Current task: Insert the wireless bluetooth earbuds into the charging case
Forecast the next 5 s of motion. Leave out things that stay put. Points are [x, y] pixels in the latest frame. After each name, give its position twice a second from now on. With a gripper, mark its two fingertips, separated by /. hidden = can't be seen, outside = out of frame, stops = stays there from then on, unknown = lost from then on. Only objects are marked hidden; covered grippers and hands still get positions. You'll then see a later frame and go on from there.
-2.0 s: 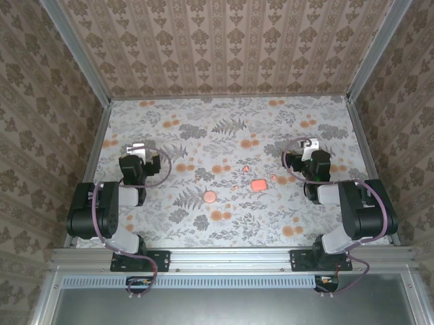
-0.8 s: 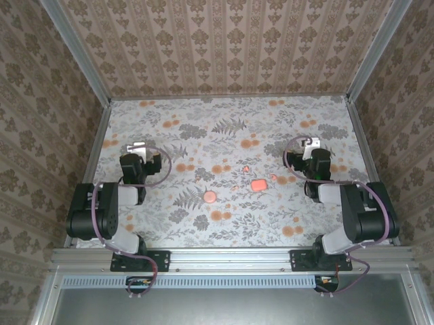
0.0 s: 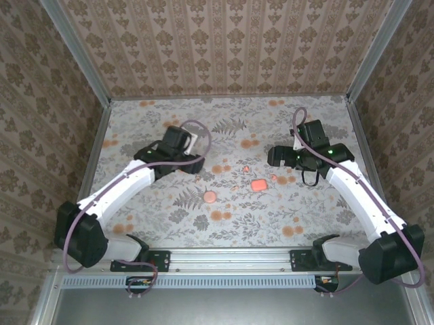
round pink charging case: [210, 197] [210, 197] [210, 197] [210, 197] [210, 197] [210, 195] [214, 186] [217, 186] stops
robot's left gripper: [181, 154]/[198, 161] [202, 189]/[218, 196] [202, 194]/[216, 200] [204, 195]/[217, 199] [204, 196]/[216, 201] [205, 196]/[213, 200] [212, 183]/[217, 191] [217, 180]/[221, 190] [217, 178]/[221, 189] stops
robot's right gripper: [272, 158]/[296, 161] [268, 163]/[290, 169] [266, 164]/[287, 170] [266, 163]/[286, 169] [266, 163]/[286, 169] [266, 164]/[283, 170] [253, 165]/[264, 168] [231, 171]/[238, 170] [222, 180]/[228, 179] [218, 183]/[223, 184] [216, 182]/[220, 182]

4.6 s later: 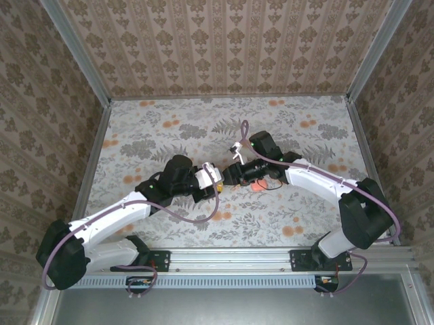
round pink charging case: [218, 184] [219, 184] [219, 184] [222, 177] [231, 179] [229, 192] [226, 193] [225, 190] [227, 186] [228, 181] [228, 179]
robot's left gripper: [216, 176]/[220, 187] [216, 176]/[220, 187] [216, 175]/[221, 188] [211, 167]/[219, 186] [216, 173]/[218, 188] [220, 182]/[217, 197] [223, 191]/[220, 201] [223, 192]/[222, 199] [223, 191]/[223, 195] [226, 182]/[226, 186] [226, 179]/[226, 183]
robot's right gripper: [218, 183]/[223, 183] [216, 182]/[220, 182] [217, 182]/[220, 183] [224, 178]/[227, 177] [235, 182]/[236, 178] [234, 195]/[233, 191] [231, 197]/[231, 193] [230, 197]/[229, 193] [235, 194]/[236, 180] [234, 187]/[237, 170] [232, 187]/[233, 175]

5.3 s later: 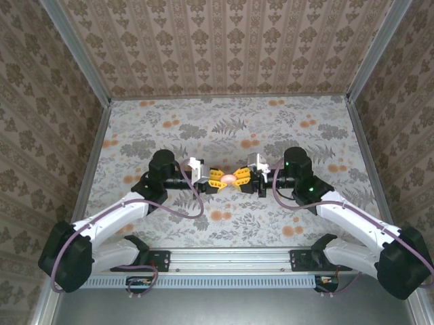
round pink charging case: [228, 179] [231, 184] [227, 190] [225, 189] [225, 189] [224, 185] [219, 180] [196, 173] [174, 165] [160, 162] [158, 163]
robot's left gripper: [226, 180]/[226, 184] [223, 179]/[223, 193] [225, 186]/[224, 198] [225, 187]/[225, 195] [225, 188]/[225, 193] [225, 186]/[225, 191] [220, 181]/[220, 185] [194, 160]/[197, 163] [167, 163]/[171, 164] [158, 163]/[162, 163] [159, 166]/[162, 166]
robot's right gripper: [232, 182]/[232, 179] [234, 186]/[234, 182] [231, 193]/[231, 189] [229, 191]/[229, 187] [228, 192]/[228, 183] [230, 184]/[230, 174] [235, 171]/[237, 161] [229, 151]/[236, 148] [214, 160]/[224, 161] [198, 167]/[208, 168] [194, 174]/[203, 175]

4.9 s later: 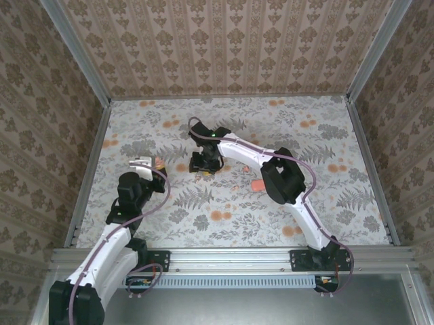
round pink charging case: [159, 163] [156, 162] [156, 163] [160, 164] [178, 168] [197, 167] [215, 161] [224, 159] [226, 158] stops
small pink earbud: [198, 178] [198, 178] [198, 178] [198, 179] hidden hidden hidden [231, 156] [230, 157] stops
robot's left gripper: [159, 166]/[163, 166] [156, 164]/[160, 165] [155, 164]/[159, 165] [157, 167]/[161, 167] [172, 169]/[175, 170] [199, 171]/[202, 174] [218, 165]/[219, 168] [224, 163]/[226, 167] [227, 163]/[228, 167] stops
robot's right gripper: [194, 173]/[203, 174] [194, 176]/[202, 177] [195, 178]/[201, 178] [198, 178]/[202, 178] [211, 171]/[213, 171] [224, 158]/[227, 158] [231, 153]/[234, 152] [233, 154]/[235, 152] [229, 156]/[231, 153] stops

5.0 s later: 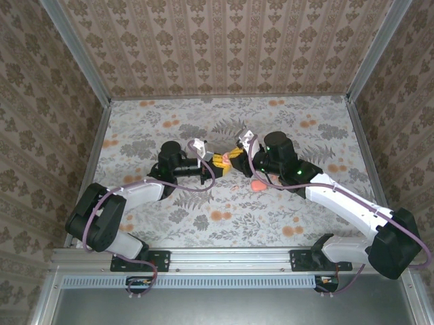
round pink charging case: [227, 158] [227, 158] [227, 158] [227, 159] [226, 161] [225, 162] [224, 163] [223, 165] [216, 166] [208, 168] [203, 171]
small pink earbud: [227, 158] [227, 159] [226, 159] [225, 160] [225, 162] [224, 163] [223, 165] [221, 166] [215, 168] [208, 169] [203, 173]
robot's left gripper: [229, 163]/[230, 166] [230, 163]/[230, 166] [230, 163]/[230, 166] [229, 162]/[230, 166] [228, 165]/[228, 169] [226, 167]/[227, 171] [226, 168]/[227, 171] [225, 169]/[226, 172] [214, 170]/[216, 174] [207, 171]/[209, 174] [202, 174]/[205, 177]
robot's right gripper: [229, 156]/[231, 154] [228, 160]/[231, 155] [227, 161]/[231, 155] [229, 157]/[235, 150] [228, 159]/[233, 157] [228, 163]/[232, 163] [226, 163]/[229, 164] [225, 164]/[229, 164] [236, 161]/[244, 163] [239, 177]/[248, 180] [232, 188]/[241, 191]

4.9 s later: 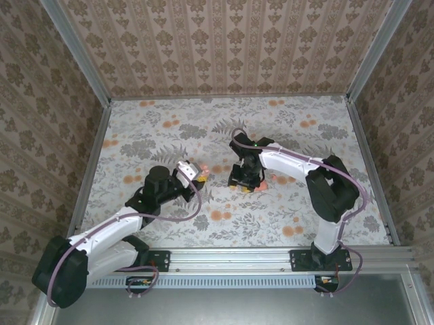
round pink charging case: [203, 171] [203, 172] [202, 172] [202, 173] [202, 174] [202, 174] [202, 174] [203, 175] [206, 177] [211, 176] [216, 174]
small pink earbud: [203, 173] [202, 173] [201, 173] [201, 175] [201, 175] [201, 175] [201, 176] [202, 177] [205, 178] [210, 177] [216, 175]
robot's left gripper: [203, 174]/[205, 177] [201, 175]/[204, 178] [201, 175]/[203, 178] [201, 177]/[203, 179] [200, 176]/[203, 179] [200, 177]/[203, 180] [200, 177]/[202, 180] [200, 177]/[202, 180] [202, 181]/[205, 183] [209, 181]/[211, 184] [217, 177]/[219, 179]
robot's right gripper: [233, 187]/[242, 190] [229, 187]/[238, 190] [228, 187]/[237, 190] [228, 185]/[237, 186] [232, 184]/[240, 181] [231, 186]/[240, 183] [230, 186]/[237, 184] [232, 186]/[237, 185] [233, 185]/[238, 184] [232, 174]/[235, 175] [229, 165]/[232, 166]

